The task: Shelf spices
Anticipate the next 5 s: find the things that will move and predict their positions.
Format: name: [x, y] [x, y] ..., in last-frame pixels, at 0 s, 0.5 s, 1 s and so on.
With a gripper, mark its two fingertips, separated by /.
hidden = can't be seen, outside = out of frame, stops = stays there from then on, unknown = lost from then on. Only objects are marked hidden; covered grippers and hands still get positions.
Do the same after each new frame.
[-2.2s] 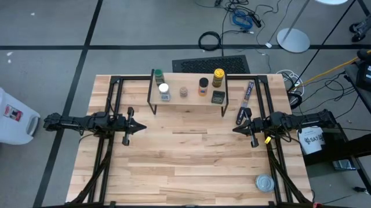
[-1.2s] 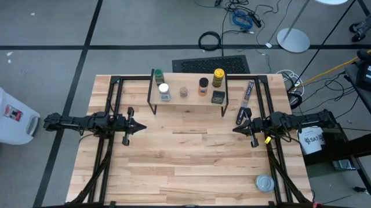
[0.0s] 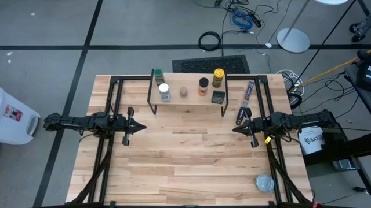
robot's left gripper: [147, 128]/[147, 128] [145, 126]/[145, 126] [136, 117]/[136, 118] [133, 108]/[133, 109] [136, 107]/[136, 108] [141, 110]/[141, 111] [143, 109]/[143, 110] [143, 109]/[143, 110] [143, 109]/[143, 110] [148, 106]/[148, 106] [151, 96]/[151, 96]
robot's right gripper: [233, 130]/[233, 130] [233, 130]/[233, 130] [233, 130]/[233, 130] [233, 130]/[233, 130] [233, 130]/[233, 130] [233, 130]/[233, 130] [233, 129]/[233, 129] [234, 125]/[234, 125] [241, 116]/[241, 116] [245, 106]/[245, 106] [233, 108]/[233, 108]

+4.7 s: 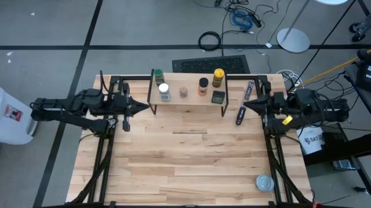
robot's left gripper: [150, 106]/[151, 106] [151, 94]/[151, 94] [158, 110]/[158, 111] [165, 107]/[165, 108] [163, 93]/[163, 93] [150, 67]/[151, 70] [149, 77]/[152, 85] [151, 58]/[159, 72] [154, 66]/[161, 79] [152, 60]/[159, 73] [154, 66]/[160, 78]
robot's right gripper: [242, 104]/[242, 104] [229, 110]/[229, 110] stops

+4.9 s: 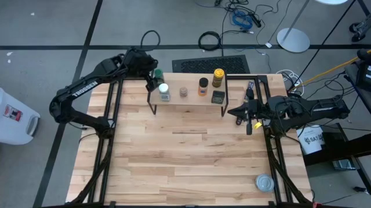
robot's left gripper: [154, 66]/[160, 78] [155, 65]/[160, 78] [159, 68]/[163, 81] [158, 67]/[162, 80] [158, 67]/[162, 79] [157, 64]/[163, 77] [157, 64]/[163, 76] [160, 67]/[165, 78] [160, 69]/[164, 77] [161, 70]/[164, 76] [158, 65]/[161, 72]

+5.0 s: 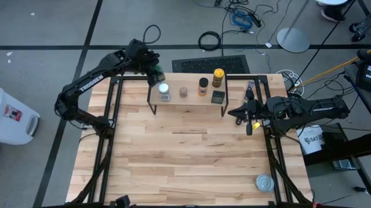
green-capped spice jar: [158, 73] [154, 66] [155, 87] [160, 112] [167, 127] [177, 135] [185, 136] [182, 143] [168, 153] [150, 164] [150, 164]
robot's left gripper: [158, 65]/[161, 72] [152, 59]/[155, 67] [154, 78]/[155, 88] [161, 109]/[160, 118] [170, 121]/[168, 130] [179, 128]/[178, 137] [188, 128]/[187, 137] [186, 135]/[185, 144] [166, 148]/[166, 157] [152, 156]/[154, 164] [151, 157]/[153, 166]
robot's right gripper: [228, 113]/[228, 113] [228, 113]/[228, 113] [228, 113]/[228, 113] [228, 113]/[228, 113] [228, 112]/[228, 112] [226, 114]/[226, 114] [214, 127]/[214, 125] [203, 143]/[202, 135] [198, 160]/[197, 151] [195, 160]/[194, 152] [194, 159]/[194, 150]

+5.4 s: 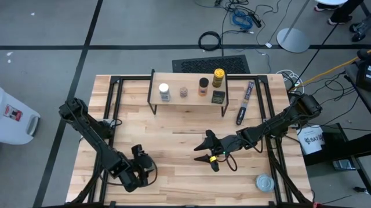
dark rectangular spice tin: [218, 97] [218, 97] [218, 97] [218, 97] [218, 97] [218, 97] [218, 97] [218, 97] [217, 100] [212, 116] [204, 131]
robot's left gripper: [151, 159]/[153, 170] [150, 159]/[152, 171] [151, 149]/[154, 161] [154, 126]/[159, 137] [169, 114]/[173, 127] [169, 113]/[173, 126] [169, 113]/[173, 126] [169, 113]/[173, 126] [170, 113]/[174, 126] [173, 114]/[177, 127] [188, 124]/[190, 138]
robot's right gripper: [194, 159]/[194, 151] [194, 159]/[194, 150] [205, 139]/[206, 129] [221, 113]/[223, 102] [220, 104]/[223, 90] [217, 101]/[220, 88] [217, 101]/[219, 90] [217, 98]/[219, 93] [217, 101]/[218, 96] [212, 118]/[212, 113] [204, 136]/[203, 130]

